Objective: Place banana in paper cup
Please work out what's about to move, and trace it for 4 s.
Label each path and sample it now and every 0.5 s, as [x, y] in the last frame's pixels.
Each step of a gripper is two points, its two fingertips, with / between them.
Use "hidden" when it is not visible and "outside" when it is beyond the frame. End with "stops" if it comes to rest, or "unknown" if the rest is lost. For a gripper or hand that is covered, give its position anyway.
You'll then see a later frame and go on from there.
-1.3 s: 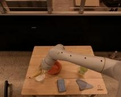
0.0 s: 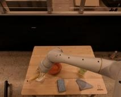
yellow banana: [35, 77] [35, 77] [36, 77] [37, 76] [37, 76] [37, 76] [37, 76] [38, 76] [39, 76]
robot's right gripper: [37, 75]/[36, 74] [37, 74]/[36, 73] [37, 74]/[36, 73] [38, 74]/[36, 73] [39, 73]/[38, 73] [42, 75]/[34, 72] [45, 75]/[31, 71] [45, 75]/[31, 70] [45, 73]/[31, 67]

